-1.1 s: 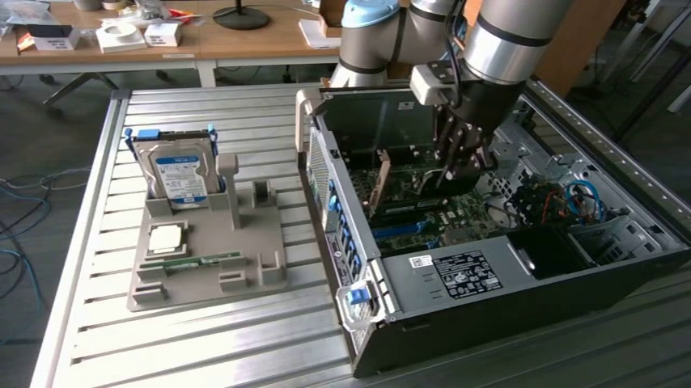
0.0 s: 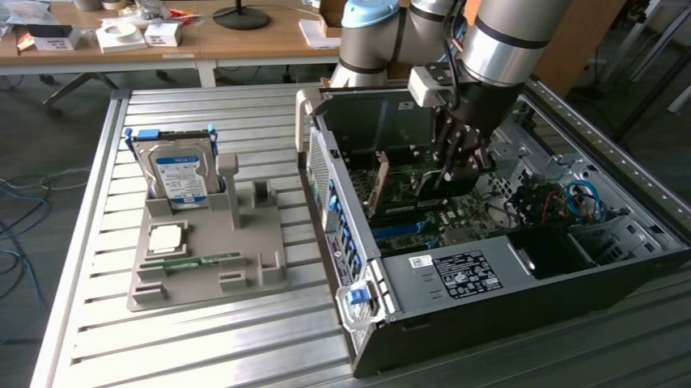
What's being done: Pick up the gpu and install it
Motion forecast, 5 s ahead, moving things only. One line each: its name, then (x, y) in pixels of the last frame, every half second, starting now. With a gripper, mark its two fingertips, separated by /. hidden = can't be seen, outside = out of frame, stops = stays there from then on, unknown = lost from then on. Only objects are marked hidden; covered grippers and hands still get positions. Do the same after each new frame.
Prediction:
graphics card with metal bracket: (422, 189) (422, 189) (421, 190) (421, 191) (420, 192) (419, 193) (417, 194) (415, 196) (413, 198) stops
gripper: (439, 176)/(443, 185) (437, 178)/(442, 186) (437, 178)/(442, 187) (437, 178)/(442, 187) (436, 178)/(441, 187) (436, 179)/(441, 187) (434, 180)/(439, 189) (432, 182)/(437, 190) (429, 183)/(434, 191) stops

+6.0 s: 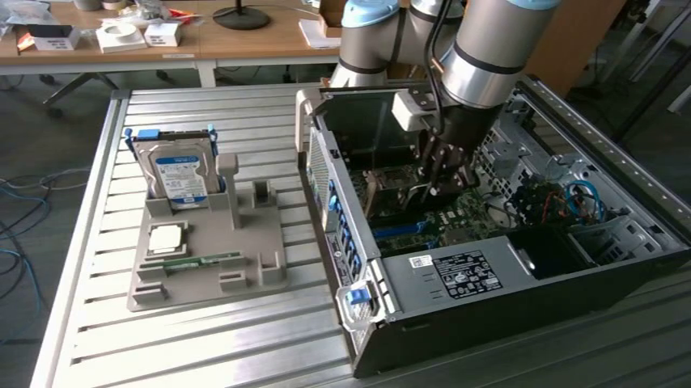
graphics card with metal bracket: (408, 205) (406, 206) (404, 207) (403, 208) (401, 209) (400, 209) (397, 210) (396, 212) stops
gripper: (424, 190)/(429, 198) (423, 191)/(428, 199) (421, 192)/(426, 200) (418, 193)/(423, 201) (418, 193)/(422, 201) (416, 194)/(421, 202) (415, 195)/(419, 203) (414, 195)/(418, 203) stops

